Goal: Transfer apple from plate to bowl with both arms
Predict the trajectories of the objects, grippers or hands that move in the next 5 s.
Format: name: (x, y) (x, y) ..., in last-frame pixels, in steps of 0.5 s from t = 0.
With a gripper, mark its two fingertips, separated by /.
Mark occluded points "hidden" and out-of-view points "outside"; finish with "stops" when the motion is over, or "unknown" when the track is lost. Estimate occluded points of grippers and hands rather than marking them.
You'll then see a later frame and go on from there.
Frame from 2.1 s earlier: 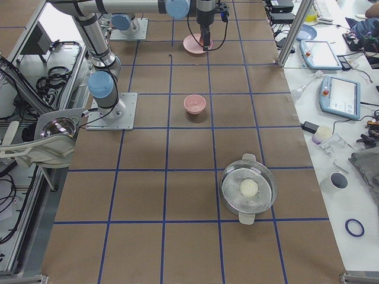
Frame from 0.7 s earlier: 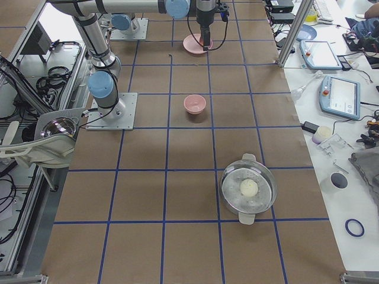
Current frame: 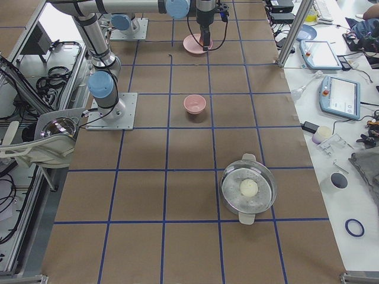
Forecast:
pink bowl: (195, 104) (195, 104) (195, 104) (195, 104) (195, 104) (195, 104) (195, 104) (197, 98) (200, 87) (201, 79) (197, 77)
robot's left gripper: outside outside outside outside (208, 14)/(209, 21) (205, 27)/(205, 35) (205, 32)/(206, 39) (205, 33)/(205, 40) (205, 35)/(205, 42) (206, 35)/(206, 41) (207, 28)/(207, 34)
robot's right gripper: (203, 39)/(205, 50) (203, 39)/(205, 51) (203, 40)/(205, 51) (210, 47)/(211, 60) (214, 76)/(219, 90) (206, 96)/(212, 109) (199, 102)/(204, 114) (198, 107)/(200, 113) (201, 104)/(202, 104) (201, 84)/(202, 84) (195, 78)/(195, 79)

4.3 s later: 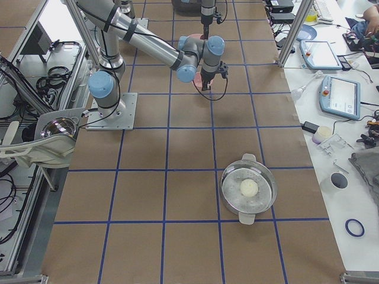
red-yellow apple: hidden hidden hidden (207, 31) hidden (195, 60) (194, 64) (193, 69) (192, 71) stops
pink bowl: (202, 80) (198, 78) (194, 75) stops
robot's left gripper: (206, 36)/(206, 42) (206, 31)/(207, 37) (207, 26)/(208, 32) (207, 29)/(207, 35) (203, 36)/(204, 42) (196, 49)/(199, 55) (195, 59)/(197, 65) (193, 64)/(195, 69) (193, 65)/(195, 71) (193, 64)/(195, 71) (193, 61)/(195, 68)
robot's right gripper: (203, 90)/(203, 90) (197, 78)/(197, 78) (194, 80)/(194, 80) (196, 76)/(198, 83) (206, 64)/(208, 77) (213, 57)/(213, 72) stops

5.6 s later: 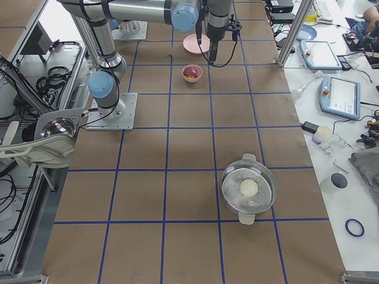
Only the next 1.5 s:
robot's left gripper: (200, 36)/(201, 43) (203, 0)/(203, 7) outside outside
robot's right gripper: (212, 51)/(211, 64) (207, 39)/(206, 52) (205, 37)/(204, 49) (205, 37)/(204, 49)

